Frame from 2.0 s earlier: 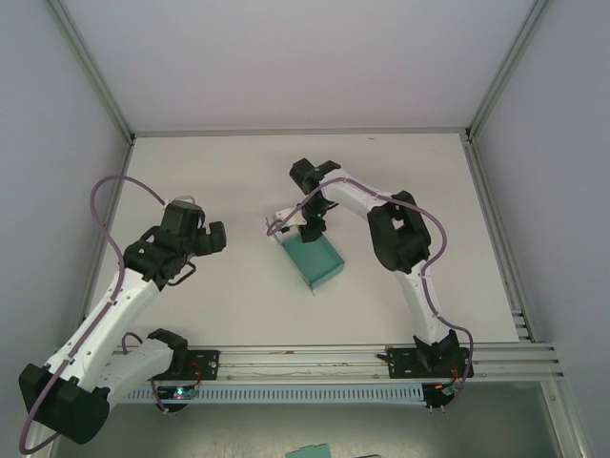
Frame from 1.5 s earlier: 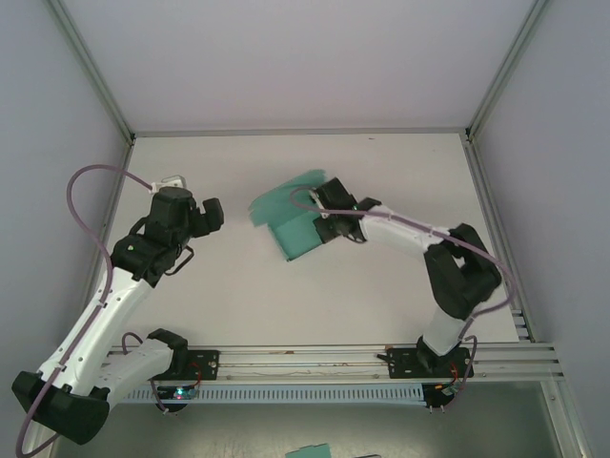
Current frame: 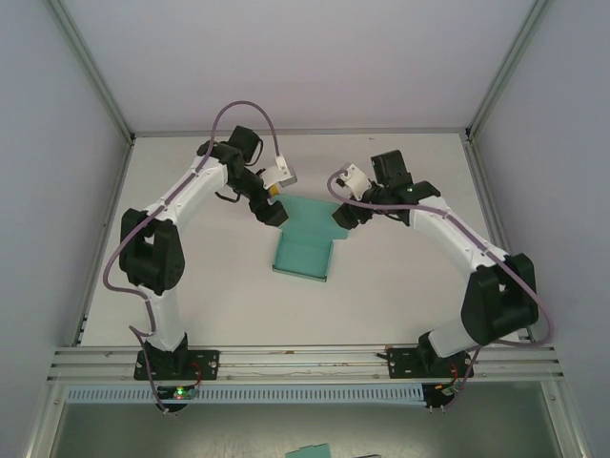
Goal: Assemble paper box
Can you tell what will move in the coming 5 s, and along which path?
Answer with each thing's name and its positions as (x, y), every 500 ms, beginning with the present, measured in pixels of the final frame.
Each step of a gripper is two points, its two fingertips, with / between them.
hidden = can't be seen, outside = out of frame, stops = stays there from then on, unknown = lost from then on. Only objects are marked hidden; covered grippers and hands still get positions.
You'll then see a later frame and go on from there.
teal paper box: (308, 235) (306, 237) (307, 223) (309, 209) (306, 210) (306, 221) (308, 238) (307, 243) (307, 248) (310, 246) (307, 239)
robot's left gripper: (281, 197)/(289, 220) (278, 213)/(278, 216) (278, 216)/(278, 216) (285, 185)/(285, 185) (284, 197)/(284, 197) (289, 209)/(289, 209) (275, 232)/(293, 232) (246, 225)/(278, 215) (273, 248)/(291, 238) (289, 242)/(297, 237) (286, 235)/(288, 233)
robot's right gripper: (335, 212)/(351, 194) (339, 218)/(343, 214) (340, 219)/(340, 219) (338, 196)/(338, 196) (326, 196)/(327, 196) (331, 211)/(332, 211) (337, 233)/(338, 233) (335, 242)/(336, 242) (329, 259)/(335, 258) (328, 272)/(355, 266) (337, 242)/(366, 244)

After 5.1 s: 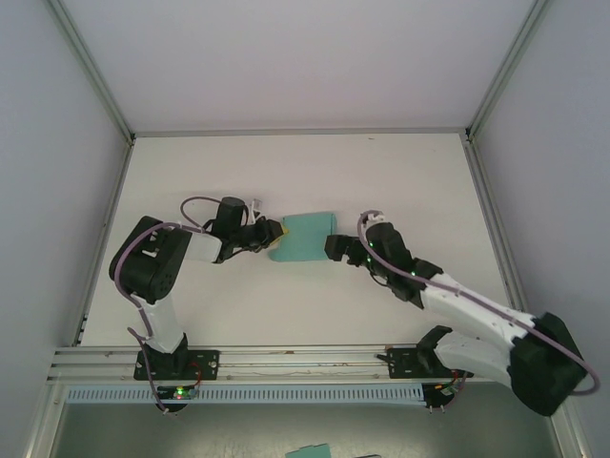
teal paper box: (306, 238) (306, 237) (303, 236) (303, 233) (310, 231) (327, 242) (330, 247) (329, 247) (322, 248) (313, 258) (308, 266)
robot's left gripper: (285, 235)/(287, 233) (282, 233)/(284, 231) (282, 232)/(283, 231) (281, 232)/(283, 231) (291, 217)/(313, 242) (300, 240)/(313, 276) (306, 238)/(315, 271) (311, 246)/(316, 266) (312, 252)/(314, 267) (290, 258)/(291, 271) (290, 269)/(290, 280)
robot's right gripper: (330, 238)/(359, 240) (310, 227)/(329, 232) (315, 236)/(334, 242) (308, 230)/(316, 234) (322, 224)/(328, 230) (334, 236)/(339, 248) (334, 239)/(338, 252) (336, 237)/(339, 250) (335, 227)/(343, 256) (355, 214)/(379, 212) (331, 248)/(347, 230)

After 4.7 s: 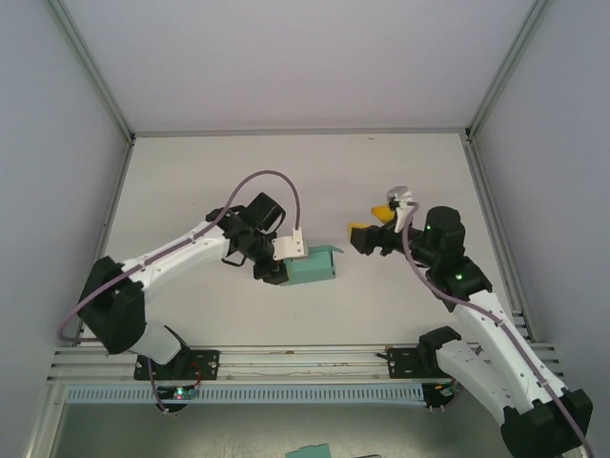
teal paper box: (309, 265) (307, 266) (305, 264) (303, 262) (300, 258) (296, 254) (293, 251) stops
robot's left gripper: (288, 266)/(289, 278) (291, 265)/(291, 277) (288, 264)/(289, 276) (289, 262)/(292, 273) (290, 259)/(293, 271) (286, 240)/(299, 269) (258, 230)/(279, 249) (259, 236)/(264, 240) (265, 239)/(265, 239) (265, 245)/(265, 245) (266, 247)/(266, 247)
robot's right gripper: (349, 224)/(371, 209) (330, 253)/(341, 241) (329, 247)/(330, 246) (328, 242)/(328, 242) (329, 242)/(330, 242) (331, 241)/(331, 241) (317, 238)/(318, 238) stops

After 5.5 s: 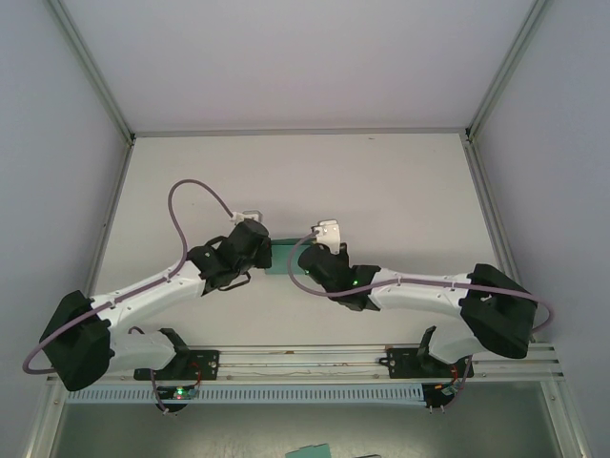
teal paper box: (293, 256) (296, 259) (298, 262) (300, 264) stops
robot's left gripper: (267, 252)/(267, 252) (270, 256)/(270, 256) (274, 256)/(274, 256) (274, 256)/(274, 256) (268, 263)/(276, 265) (259, 260)/(291, 271) (252, 258)/(277, 258) (254, 260)/(276, 261) (257, 260)/(277, 261) (266, 272)/(276, 272) (268, 267)/(278, 267)
robot's right gripper: (316, 242)/(317, 242) (318, 244)/(321, 244) (309, 241)/(328, 239) (322, 233)/(340, 234) (323, 242)/(338, 244) (322, 243)/(336, 246) (322, 242)/(335, 245) (321, 244)/(332, 247) (318, 245)/(329, 248) (318, 245)/(327, 247) (318, 242)/(331, 240)

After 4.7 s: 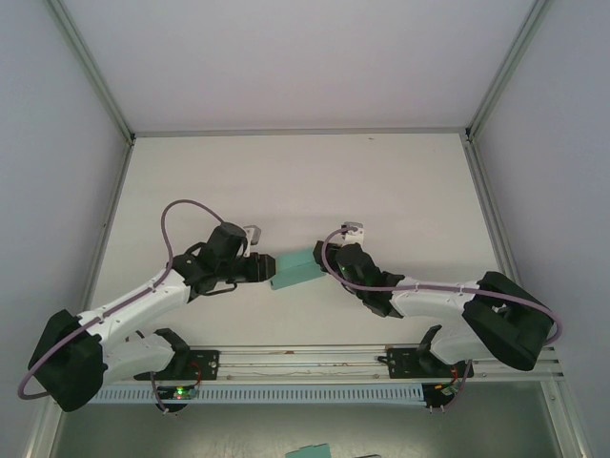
teal paper box: (297, 268) (300, 266) (302, 264) (303, 264) (303, 264) (303, 264) (302, 256) (310, 230) stops
robot's left gripper: (267, 270)/(277, 270) (266, 265)/(282, 265) (262, 262)/(280, 262) (262, 264)/(280, 263) (202, 228)/(237, 220) (187, 262)/(220, 249) (186, 263)/(219, 251) (185, 262)/(217, 249) (184, 263)/(216, 250) (184, 262)/(216, 249) (182, 247)/(216, 237)
robot's right gripper: (318, 245)/(326, 246) (316, 238)/(331, 235) (326, 244)/(340, 243) (325, 245)/(339, 244) (292, 237)/(312, 208) (300, 270)/(298, 242) (302, 266)/(301, 251) (309, 230)/(311, 215) (310, 233)/(310, 214) (299, 257)/(299, 223) (330, 214)/(355, 190)

